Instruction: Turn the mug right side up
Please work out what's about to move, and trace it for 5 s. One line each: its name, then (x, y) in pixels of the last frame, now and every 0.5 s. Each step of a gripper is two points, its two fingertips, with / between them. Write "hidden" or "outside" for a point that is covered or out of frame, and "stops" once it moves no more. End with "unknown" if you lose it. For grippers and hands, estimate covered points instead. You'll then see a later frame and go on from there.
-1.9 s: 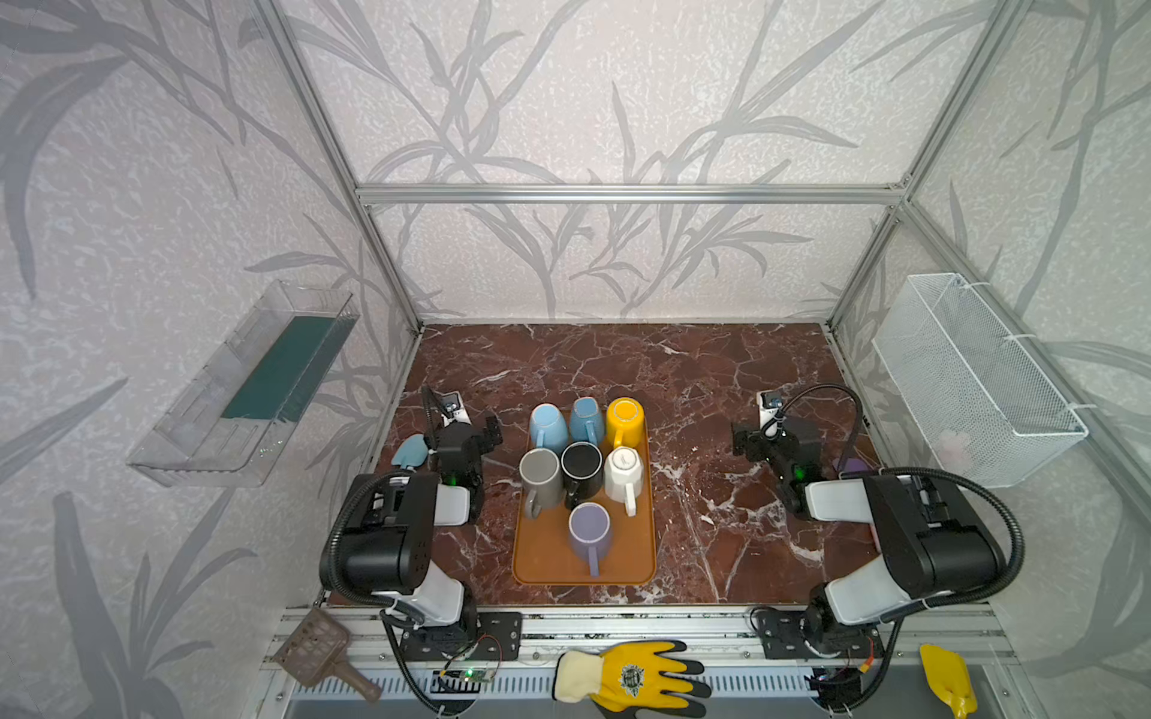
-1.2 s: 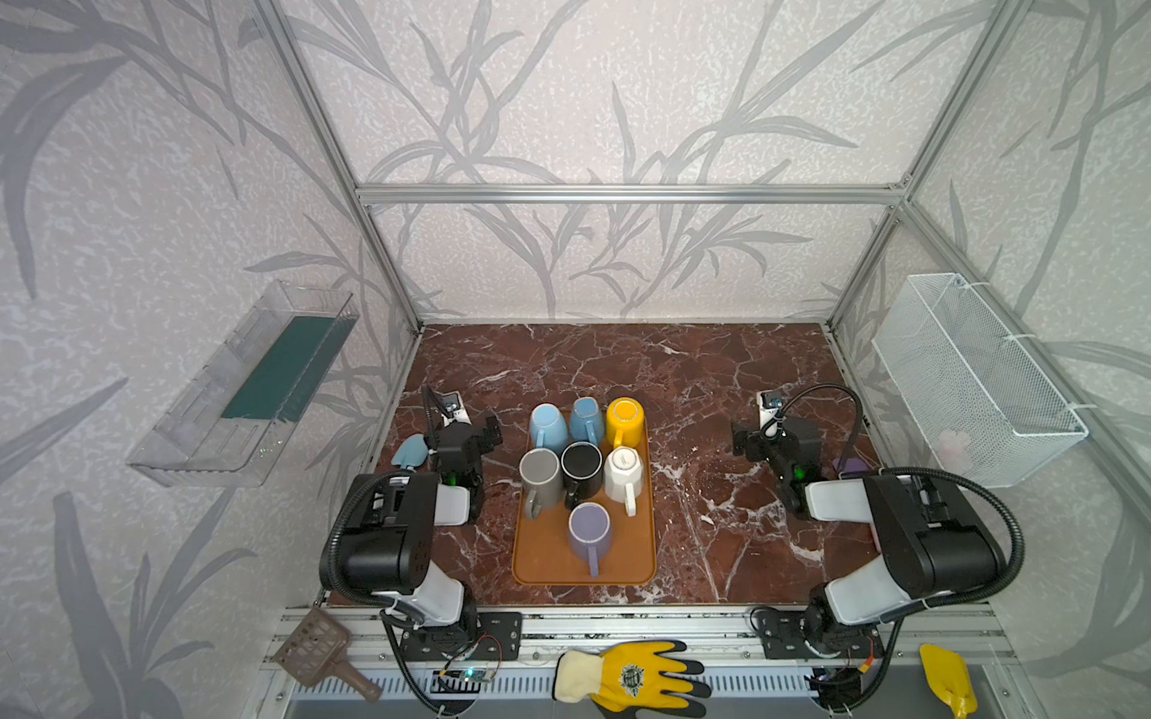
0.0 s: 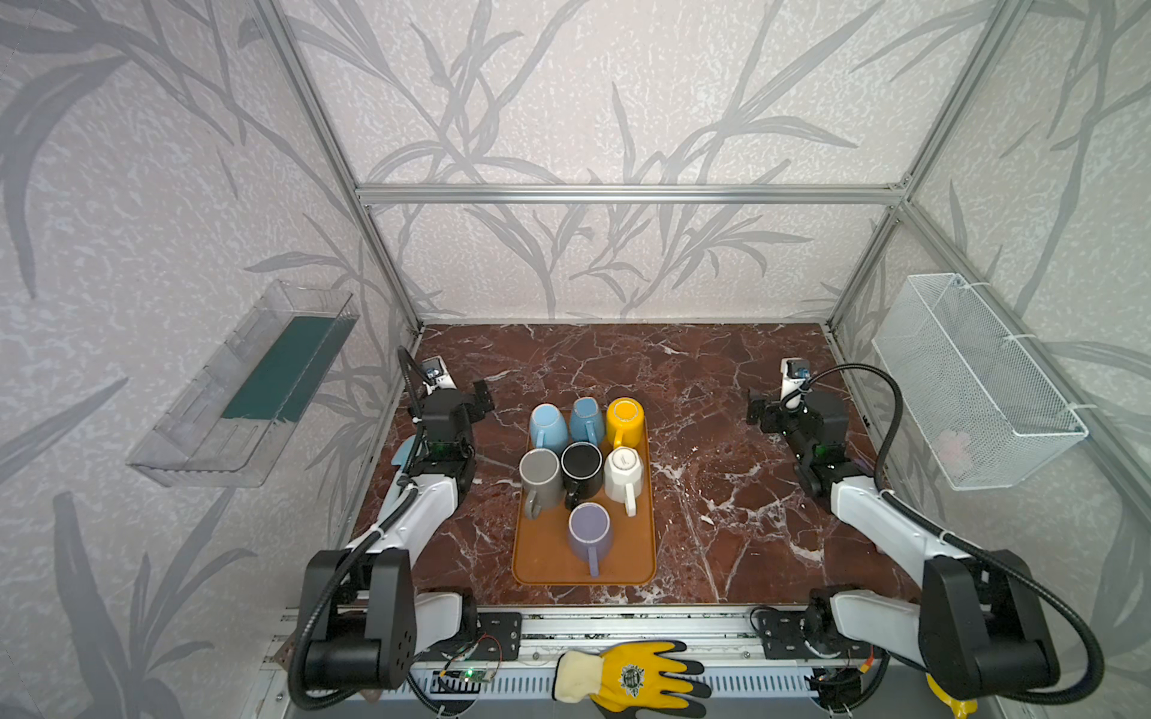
robot's left gripper: (428, 392)/(473, 377) (452, 362)/(504, 350) (472, 419)/(523, 408) (492, 477)/(542, 468) (500, 502)/(546, 497) (513, 505)/(548, 505) (523, 500)/(549, 502) (527, 497)/(546, 500) (533, 497)/(541, 498) (530, 497)/(534, 497) (525, 482)/(529, 483)
robot's right gripper: (749, 389)/(796, 386) (755, 381)/(805, 382) (732, 421)/(781, 420) (731, 433)/(779, 435) (723, 440)/(770, 443) (721, 441)/(768, 443) (723, 441)/(769, 444) (723, 441)/(769, 444) (724, 445)/(771, 447) (722, 447)/(768, 449) (716, 449)/(761, 449)

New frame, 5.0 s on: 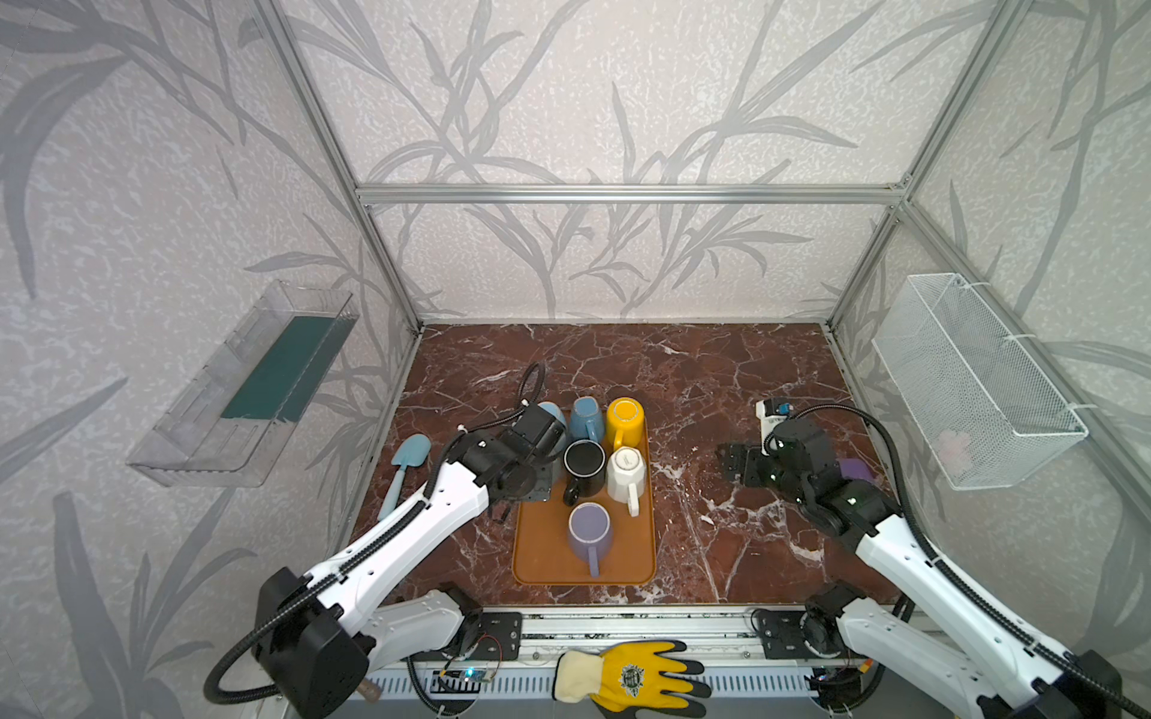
grey mug: (540, 467) (538, 457) (547, 428) (557, 403) (562, 394) (564, 407) (567, 406) (569, 399) (569, 393) (567, 386) (564, 379)
robot's left gripper: (525, 483)/(530, 483) (523, 482)/(528, 483) (530, 454)/(535, 454) (545, 422)/(549, 422) (550, 410)/(555, 410) (551, 416)/(555, 416) (554, 411)/(559, 410) (557, 402)/(561, 402) (554, 397)/(558, 396) stops
robot's right gripper: (717, 448)/(762, 449) (706, 450)/(750, 448) (695, 451)/(738, 445) (677, 432)/(712, 427) (660, 423)/(690, 420) (628, 436)/(656, 432) (609, 446)/(635, 442) (588, 430)/(601, 436) (573, 428)/(573, 442) (568, 426)/(566, 439) (561, 411)/(557, 423)

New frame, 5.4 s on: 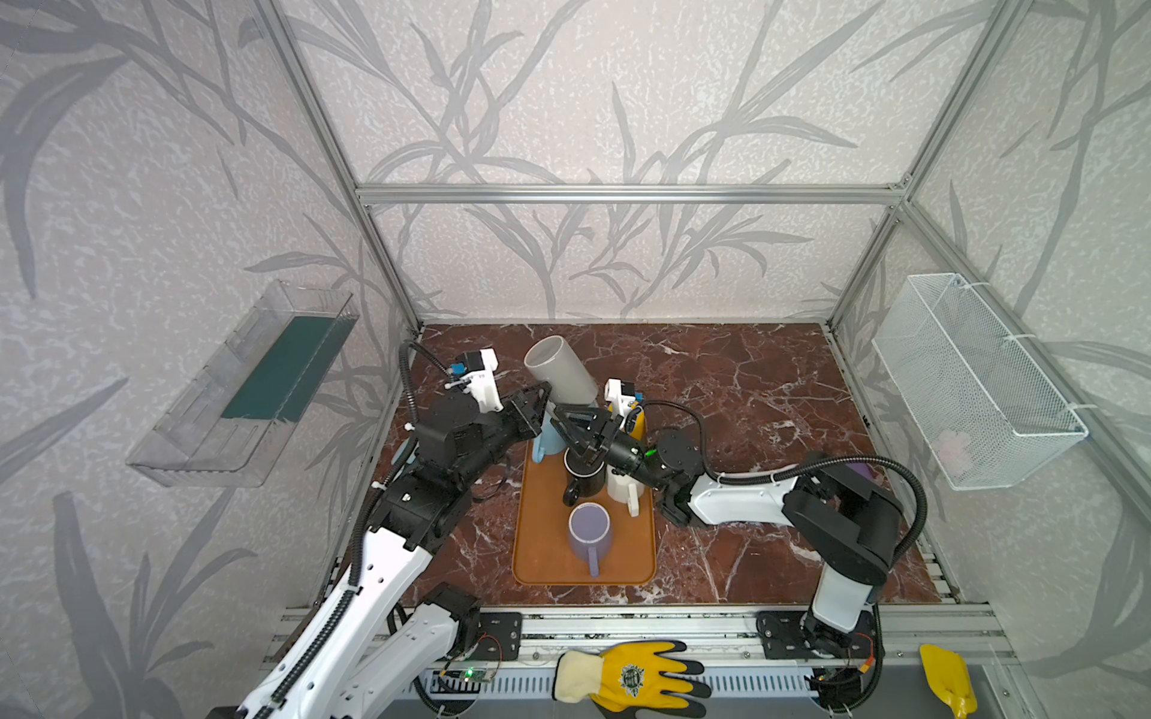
grey mug: (561, 374) (556, 372) (553, 370) (549, 370) (544, 374) (544, 375) (552, 374) (550, 385) (579, 404) (635, 399) (682, 386)
robot's left gripper: (545, 387)/(548, 386) (539, 391)/(542, 389) (535, 393)/(537, 391) (532, 396)/(534, 394) (531, 405)/(539, 399) (534, 409)/(537, 407) (545, 405)/(548, 403) (537, 416)/(549, 408) (522, 422)/(540, 413) (532, 424)/(551, 418) (536, 422)/(554, 416)
robot's right gripper: (556, 408)/(552, 417) (557, 406)/(553, 414) (557, 401)/(554, 408) (558, 397)/(557, 400) (550, 400)/(549, 402) (546, 409)/(546, 411) (550, 407)/(551, 408) (555, 412)/(556, 414) (586, 431)/(590, 431) (639, 428)/(645, 427) (701, 393)/(708, 392)

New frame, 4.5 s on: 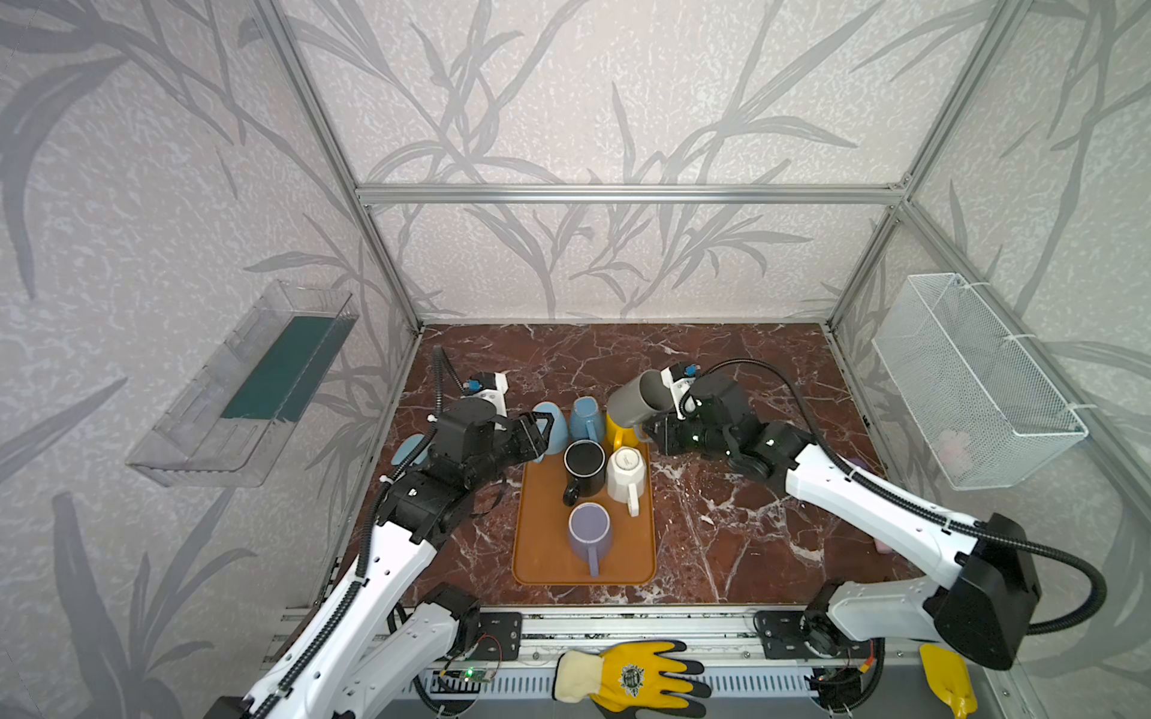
grey mug: (638, 399) (685, 386) (731, 372) stops
robot's left gripper: (533, 423)/(551, 417) (536, 422)/(554, 416) (530, 425)/(548, 418) (531, 427)/(550, 420) (536, 429)/(556, 422) (537, 433)/(557, 426) (532, 438)/(554, 432) (523, 455)/(547, 449) (529, 462)/(551, 459) (541, 461)/(562, 459) (561, 477)/(580, 479)
robot's right gripper: (643, 425)/(649, 424) (705, 392)/(712, 391) (742, 386)/(749, 386) (742, 383)/(749, 383) (738, 381)/(745, 381) (737, 382)/(744, 382) (730, 374)/(749, 375) (735, 384)/(760, 385) (726, 422)/(748, 423) (725, 439)/(748, 441) (723, 436)/(745, 439)

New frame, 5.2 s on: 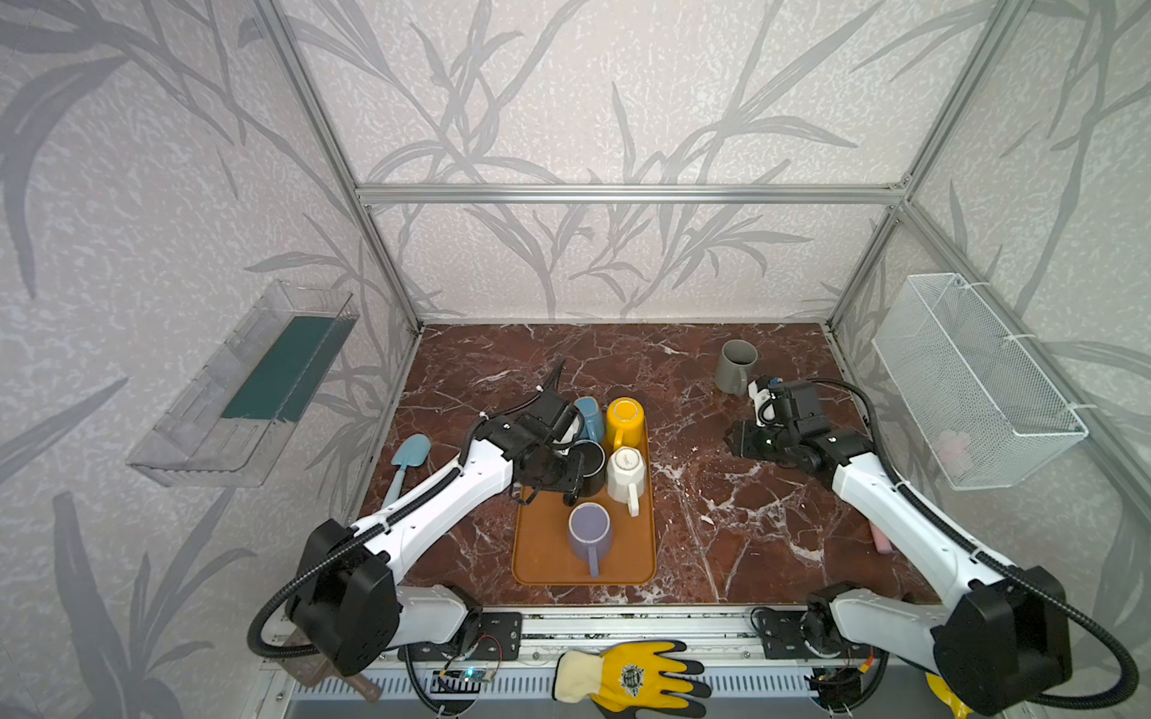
black mug: (584, 469) (584, 469) (584, 469) (582, 464) (581, 458) (581, 445) (580, 425) (582, 410) (592, 389) (602, 368) (607, 359)
robot's left gripper: (564, 482)/(582, 484) (566, 487)/(581, 489) (568, 486)/(580, 488) (572, 486)/(579, 488) (572, 484)/(578, 485) (568, 475)/(574, 476) (570, 452)/(576, 452) (577, 440)/(582, 439) (592, 419)/(595, 418) (597, 395)/(598, 394) (597, 389)/(598, 389)
robot's right gripper: (723, 436)/(745, 439) (723, 436)/(745, 439) (723, 439)/(746, 442) (723, 439)/(745, 442) (723, 439)/(745, 442) (721, 440)/(741, 443) (714, 438)/(733, 440) (704, 439)/(719, 441) (673, 423)/(683, 424) (657, 406)/(663, 408) (631, 401)/(636, 403)

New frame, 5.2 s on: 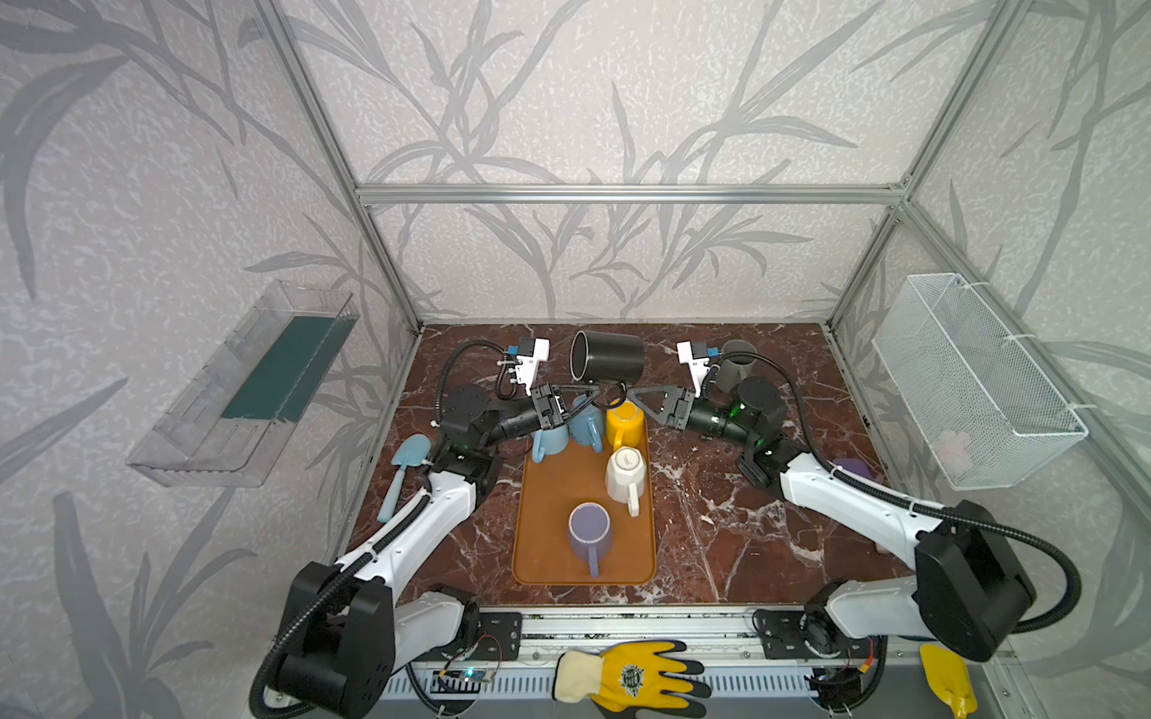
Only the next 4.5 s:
black mug: (608, 359) (606, 357) (604, 354) (606, 354) (610, 356) (608, 362) (608, 367) (615, 372) (629, 380) (655, 376)
robot's left gripper: (598, 389)/(598, 389) (598, 388)/(598, 387) (598, 387)/(598, 386) (600, 386)/(600, 386) (603, 388)/(602, 388) (601, 398)/(603, 396) (596, 409)/(603, 404) (589, 416)/(599, 411) (573, 416)/(587, 414) (563, 427)/(580, 425)
robot's right gripper: (627, 393)/(630, 395) (615, 387)/(616, 388) (610, 382)/(610, 383) (610, 379)/(610, 381) (613, 383)/(613, 384) (615, 389)/(616, 390) (618, 392)/(619, 393) (626, 395)/(629, 395) (636, 407)/(640, 407) (665, 398)/(671, 398)

